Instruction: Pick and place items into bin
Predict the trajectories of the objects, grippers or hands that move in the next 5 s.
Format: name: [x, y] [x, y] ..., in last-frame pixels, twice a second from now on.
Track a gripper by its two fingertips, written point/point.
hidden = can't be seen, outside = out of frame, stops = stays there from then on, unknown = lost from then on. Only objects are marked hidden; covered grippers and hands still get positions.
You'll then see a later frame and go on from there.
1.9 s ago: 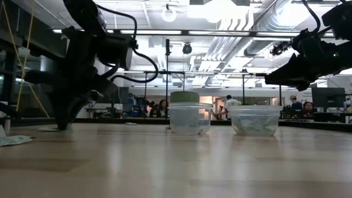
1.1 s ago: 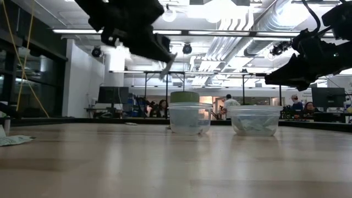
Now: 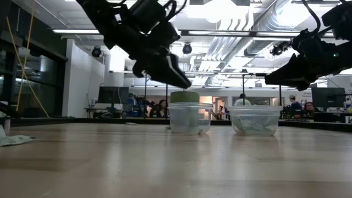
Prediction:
white sachet: [13, 140] [13, 140] [13, 140] [13, 140] [14, 138] [28, 124] [55, 108] [159, 82] [182, 76] [186, 103] [186, 128]
robot's left gripper: [191, 84]/[187, 86] [112, 66]/[98, 53] [39, 90]/outside [33, 130]/outside [30, 143]/outside [21, 144]/[12, 144] [76, 106]/[75, 106] [167, 76]/[167, 76] [186, 75]/[186, 75] [195, 85]/[191, 87] [173, 95]/[170, 97]

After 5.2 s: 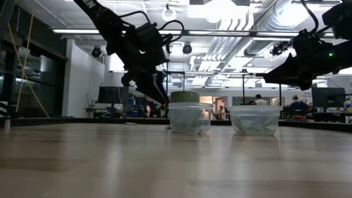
white sachet: [173, 128] [173, 128] [173, 128] [173, 128] [173, 128] [173, 128] [173, 126] [167, 118] [172, 99] [187, 102] [187, 119]
robot's left gripper: [168, 102]/[164, 103] [173, 116]/[171, 118] [171, 119]/[169, 122] [171, 119]/[169, 119] [171, 125]/[168, 127] [175, 129]/[173, 130] [171, 127]/[171, 127] [164, 118]/[164, 118] [167, 96]/[167, 96] [178, 89]/[178, 89] [166, 90]/[161, 95]

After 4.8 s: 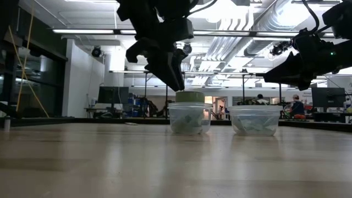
white sachet: [131, 124] [131, 124] [131, 124] [131, 124] [131, 124] [131, 124] [131, 123] [151, 106] [170, 90] [190, 85] [187, 108]
robot's left gripper: [182, 88]/[177, 90] [141, 101]/[140, 101] [131, 109]/[135, 106] [130, 116]/[134, 115] [127, 125]/[135, 125] [126, 125]/[131, 126] [127, 125]/[128, 125] [140, 113]/[141, 113] [159, 94]/[159, 93] [185, 87]/[185, 87] [189, 89]/[185, 89]

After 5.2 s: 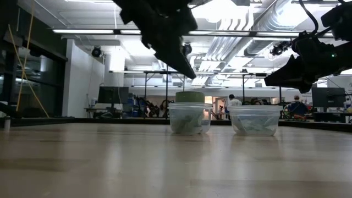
robot's left gripper: [193, 78]/[191, 77] [145, 57]/[145, 57] [100, 55]/[100, 55] [92, 52]/[92, 52] [89, 51]/[89, 50] stops
robot's right gripper: [265, 82]/[266, 84] [265, 82]/[266, 85] [264, 72]/[263, 75] [269, 51]/[266, 54] [277, 45]/[273, 49] [275, 47]/[271, 50] stops

